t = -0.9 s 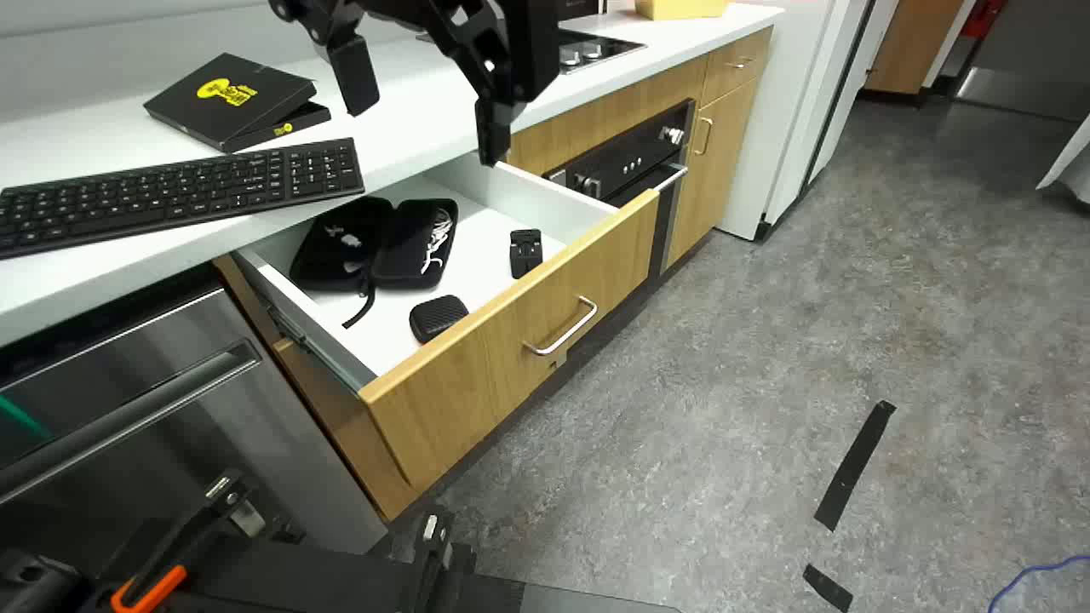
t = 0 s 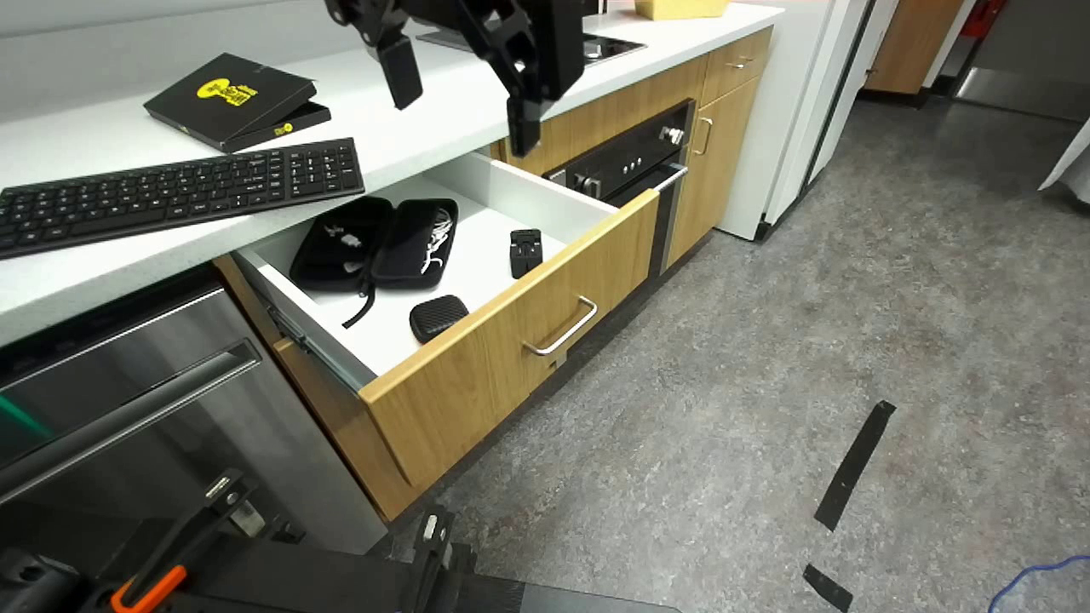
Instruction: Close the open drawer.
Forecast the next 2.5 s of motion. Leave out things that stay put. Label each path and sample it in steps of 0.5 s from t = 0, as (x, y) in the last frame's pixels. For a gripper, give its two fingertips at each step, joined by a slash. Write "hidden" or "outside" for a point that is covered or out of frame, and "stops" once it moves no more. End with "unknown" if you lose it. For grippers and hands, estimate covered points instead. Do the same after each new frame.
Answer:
wooden drawer with metal handle: (463, 306) (463, 306) (463, 306) (463, 306) (463, 306) (430, 290)
black two-finger gripper: (407, 104)/(523, 152) (536, 201)/(622, 249) (588, 241)/(663, 291) (605, 275)/(677, 322) (630, 303)/(685, 345) (575, 308)/(624, 347)

